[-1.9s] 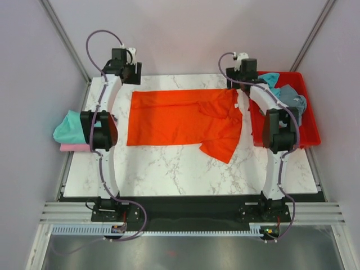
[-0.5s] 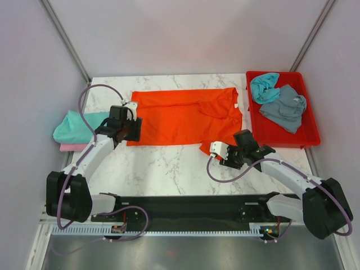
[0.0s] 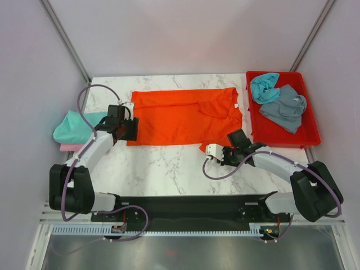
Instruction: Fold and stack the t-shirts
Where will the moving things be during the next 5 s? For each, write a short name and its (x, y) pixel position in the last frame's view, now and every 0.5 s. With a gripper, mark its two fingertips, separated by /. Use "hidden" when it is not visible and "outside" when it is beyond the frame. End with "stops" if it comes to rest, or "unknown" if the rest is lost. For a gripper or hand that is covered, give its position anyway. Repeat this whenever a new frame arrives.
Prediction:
orange t-shirt: (187, 119) (187, 119) (187, 119) (187, 119) (186, 117) (184, 113) (184, 109) (184, 107) stops
robot's left gripper: (124, 135)/(136, 136) (122, 146)/(132, 145) (124, 147)/(132, 145) (128, 145)/(131, 144) (130, 138)/(130, 138) (130, 129)/(130, 129) (130, 119)/(130, 119) (131, 106)/(131, 106) (125, 104)/(136, 103) (126, 107)/(140, 106) (127, 114)/(140, 114)
robot's right gripper: (225, 163)/(225, 161) (224, 158)/(224, 158) (224, 156)/(224, 156) (224, 156)/(224, 156) (223, 140)/(223, 140) (224, 119)/(224, 119) (228, 101)/(228, 101) (224, 87)/(224, 87) (220, 85)/(220, 85) (220, 81)/(232, 74) (218, 96)/(230, 94)

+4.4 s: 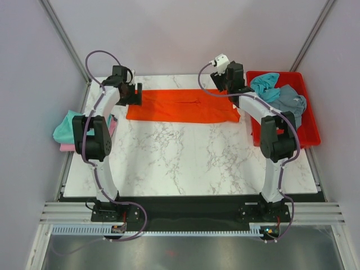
orange t-shirt: (183, 106) (184, 106) (184, 106) (184, 106) (184, 110) (183, 119) (183, 120) (183, 120) (184, 122) (186, 126) (188, 128)
robot's left gripper: (126, 105)/(141, 105) (127, 113)/(141, 113) (126, 115)/(139, 115) (132, 117)/(132, 117) (141, 135)/(141, 135) (154, 154)/(154, 154) (156, 156)/(156, 156) (158, 155)/(158, 155) (163, 159)/(163, 159) (183, 169)/(183, 169) (204, 172)/(205, 173)
robot's right gripper: (220, 81)/(232, 74) (217, 95)/(229, 92) (217, 101)/(227, 101) (216, 102)/(226, 103) (214, 95)/(224, 95) (208, 90)/(218, 90) (225, 85)/(236, 89) (225, 104)/(233, 110) (227, 105)/(228, 105) (212, 95)/(212, 95) (208, 92)/(208, 92)

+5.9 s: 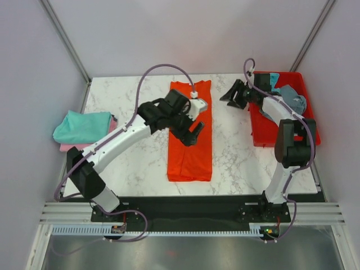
orange t-shirt: (190, 132) (190, 132) (190, 132) (190, 132) (190, 132) (190, 132) (190, 131) (191, 123) (191, 114) (191, 112) (191, 109)
robot's left gripper: (184, 131)/(195, 143) (162, 166)/(173, 164) (160, 174)/(169, 168) (161, 176)/(169, 170) (164, 176)/(171, 170) (168, 177)/(173, 173) (170, 175)/(170, 175) (172, 154)/(172, 154) (173, 127)/(173, 127) (174, 111)/(174, 111) (169, 105)/(177, 103)
robot's right gripper: (221, 99)/(227, 104) (216, 149)/(221, 155) (214, 170)/(220, 176) (210, 172)/(215, 177) (206, 171)/(211, 176) (206, 172)/(210, 175) (208, 173)/(208, 173) (208, 156)/(208, 156) (207, 127)/(207, 127) (208, 113)/(208, 113) (204, 108)/(209, 110)

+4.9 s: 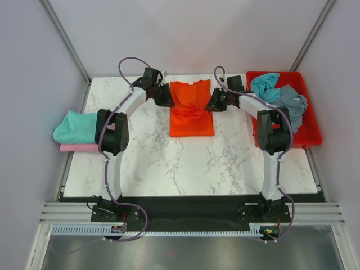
robot's left gripper: (172, 106)/(175, 105) (165, 112)/(176, 110) (166, 140)/(176, 135) (169, 140)/(177, 136) (172, 139)/(176, 137) (174, 139)/(174, 139) (174, 128)/(174, 128) (172, 132)/(172, 132) (172, 135)/(172, 135) (175, 113)/(175, 113) (175, 104)/(175, 104)
robot's right gripper: (205, 109)/(208, 110) (213, 108)/(220, 112) (211, 130)/(217, 137) (210, 129)/(214, 135) (207, 132)/(210, 135) (208, 134)/(208, 134) (209, 123)/(209, 123) (212, 123)/(212, 123) (213, 140)/(213, 140) (212, 114)/(212, 114) (210, 102)/(210, 102)

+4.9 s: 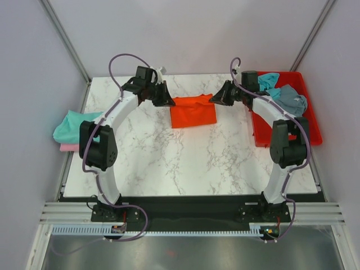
orange t-shirt: (193, 111) (193, 111) (193, 109) (193, 109) (193, 109) (193, 109) (193, 109) (193, 110) (181, 113) (151, 130) (113, 124)
robot's left gripper: (175, 105)/(175, 105) (174, 101)/(174, 101) (165, 92)/(178, 92) (164, 102)/(177, 102) (161, 112)/(172, 109) (164, 115)/(172, 111) (172, 113)/(178, 109) (182, 115)/(182, 115) (170, 108)/(170, 108) (139, 128)/(139, 128) (110, 120)/(110, 120)
robot's right gripper: (210, 101)/(210, 101) (207, 100)/(207, 100) (204, 93)/(209, 95) (205, 86)/(211, 89) (203, 98)/(209, 102) (201, 104)/(208, 108) (201, 105)/(207, 108) (201, 105)/(207, 108) (206, 98)/(215, 101) (213, 96)/(223, 97) (215, 100)/(224, 101)

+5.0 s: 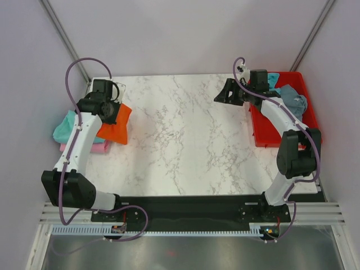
orange t-shirt: (112, 124) (108, 118) (103, 122) (99, 130) (95, 122) (91, 115) (91, 111) (95, 111) (99, 120) (95, 114) (100, 113)
robot's left gripper: (110, 120)/(110, 120) (93, 113)/(93, 113) (84, 118)/(84, 118) (81, 129)/(81, 129) (70, 115)/(70, 115) (66, 108)/(66, 108) (72, 110)/(72, 110) (77, 109)/(77, 109) (82, 121)/(82, 121) (76, 115)/(76, 115) (86, 112)/(86, 112)

